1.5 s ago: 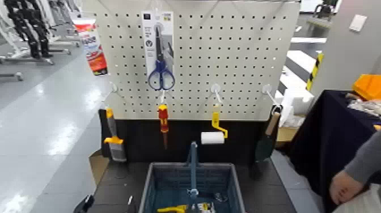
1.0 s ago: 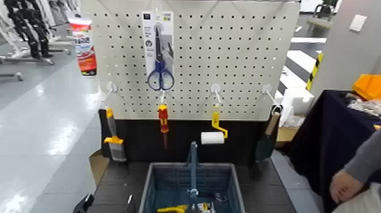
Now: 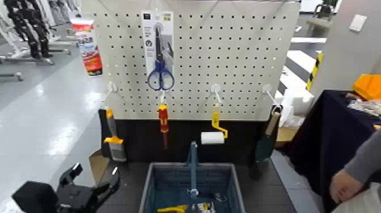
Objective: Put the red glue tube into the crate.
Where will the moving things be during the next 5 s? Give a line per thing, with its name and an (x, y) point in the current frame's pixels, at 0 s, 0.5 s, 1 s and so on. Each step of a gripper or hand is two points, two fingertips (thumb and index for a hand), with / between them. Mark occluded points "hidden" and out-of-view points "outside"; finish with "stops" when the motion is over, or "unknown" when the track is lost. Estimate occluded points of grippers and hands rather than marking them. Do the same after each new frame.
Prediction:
red and white glue tube: (90, 52) (89, 52) (88, 52) (87, 52) (88, 52) (92, 51) (88, 52) (91, 51) (90, 50) (92, 45) (97, 34)
left gripper: (79, 165)/(117, 168) (70, 143)/(106, 148) (61, 122)/(96, 128) (55, 101)/(88, 108) (59, 82)/(89, 91) (64, 65)/(91, 78) (73, 54)/(97, 69) (82, 52)/(104, 63) (89, 52)/(104, 57) (96, 47)/(105, 49) (100, 35)/(110, 37)
right gripper: outside outside outside (241, 209)/(279, 209) (239, 208)/(277, 208) (236, 208)/(273, 207) (234, 206)/(270, 205) (233, 206)/(268, 204) stops

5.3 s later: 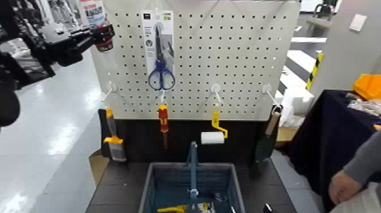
red and white glue tube: (99, 27) (113, 42) (127, 56) (142, 75) (154, 102) (162, 125) (169, 146) (174, 162) (176, 171) (178, 176) (172, 182)
left gripper: (102, 27)/(113, 30) (117, 44)/(127, 46) (132, 60)/(141, 62) (147, 79)/(156, 81) (157, 104)/(167, 107) (164, 127)/(173, 129) (170, 147)/(178, 150) (174, 163)/(183, 166) (177, 172)/(185, 176) (177, 178)/(186, 181) (169, 161)/(183, 171)

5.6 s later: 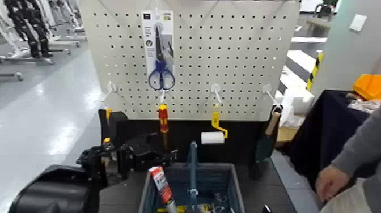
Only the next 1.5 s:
left gripper: (157, 135)/(177, 152) (124, 151)/(159, 165) (92, 202)/(132, 206) (95, 209)/(136, 209)
right gripper: (230, 208)/(265, 206) (233, 208)/(268, 205) (240, 210)/(279, 208) (242, 211)/(282, 207)
human hand: (318, 187)/(323, 202) (299, 188)/(307, 203) (309, 167)/(314, 177) (322, 190)/(326, 201)

